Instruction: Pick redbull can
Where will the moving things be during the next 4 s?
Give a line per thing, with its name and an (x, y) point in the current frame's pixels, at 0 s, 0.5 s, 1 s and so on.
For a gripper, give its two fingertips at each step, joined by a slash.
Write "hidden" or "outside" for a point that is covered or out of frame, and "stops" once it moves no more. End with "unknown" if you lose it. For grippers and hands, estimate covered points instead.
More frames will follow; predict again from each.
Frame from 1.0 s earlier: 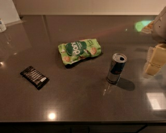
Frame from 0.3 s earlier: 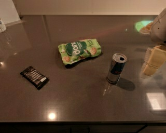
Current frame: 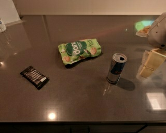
blue and silver Red Bull can: (116, 69) (116, 69) (116, 69) (116, 69) (116, 69) (116, 65) (118, 56) (119, 51) (119, 45)
robot gripper with yellow fingers: (136, 34)/(139, 79) (129, 38)/(131, 81) (123, 42)/(125, 83) (119, 46)/(121, 81) (114, 54)/(115, 74) (115, 54)/(114, 67) (117, 44)/(115, 57) (119, 38)/(116, 52) (120, 32)/(116, 46)

